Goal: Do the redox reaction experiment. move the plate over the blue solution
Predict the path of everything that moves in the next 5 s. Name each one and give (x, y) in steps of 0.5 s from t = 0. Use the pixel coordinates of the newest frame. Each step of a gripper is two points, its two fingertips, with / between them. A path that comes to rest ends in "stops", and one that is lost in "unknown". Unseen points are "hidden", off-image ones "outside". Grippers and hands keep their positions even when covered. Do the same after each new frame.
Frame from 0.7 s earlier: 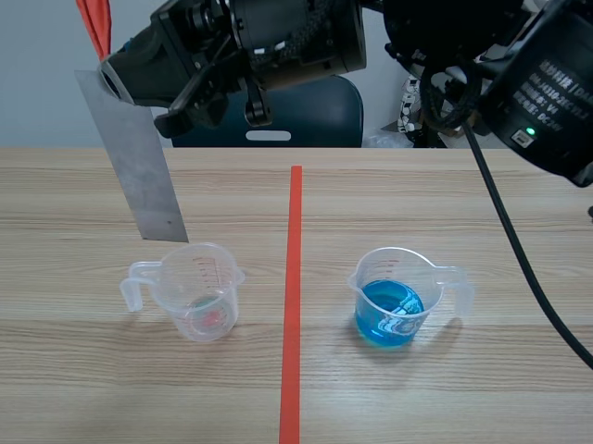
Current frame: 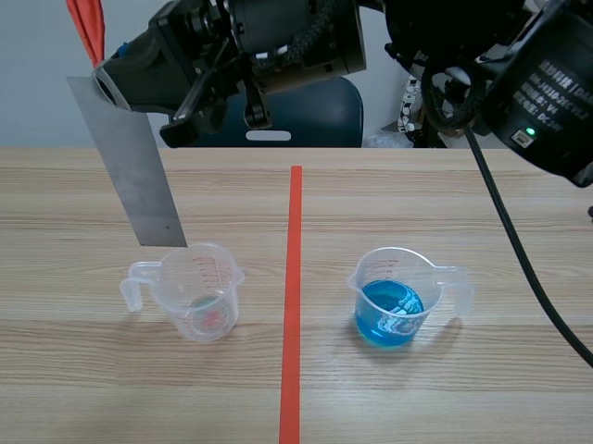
metal plate with orange tab: (131, 158) (137, 145) (143, 132) (246, 154) (319, 172) (365, 178) (397, 180) (427, 182) (434, 174) (438, 167) (438, 167)
robot's left gripper: outside outside outside outside (53, 409)/(53, 409) (216, 357)/(216, 357) (260, 293)/(260, 293) (266, 262)/(266, 262) (266, 266)/(266, 266) (291, 230)/(291, 230) (318, 245)/(318, 245)
robot's right gripper: (116, 83)/(118, 82) (115, 81)/(116, 80) (140, 57)/(141, 56) (264, 61)/(265, 60) (338, 100)/(339, 99) (382, 123)/(383, 123) (423, 112)/(423, 111) (448, 126)/(449, 125) (464, 103)/(464, 102) stops

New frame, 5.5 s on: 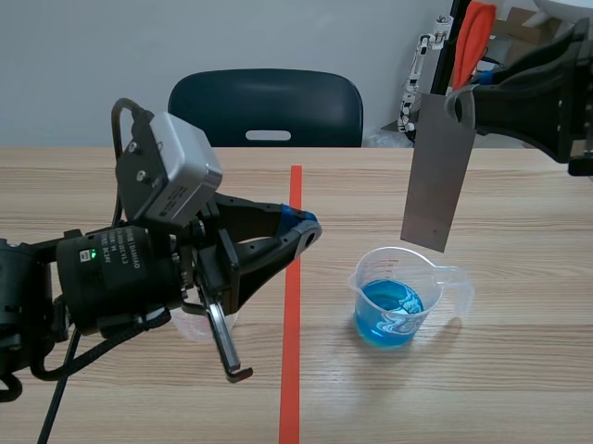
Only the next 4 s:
robot's left gripper: (307, 223)/(307, 223) (311, 203)/(311, 203) (319, 218)/(319, 218) stops

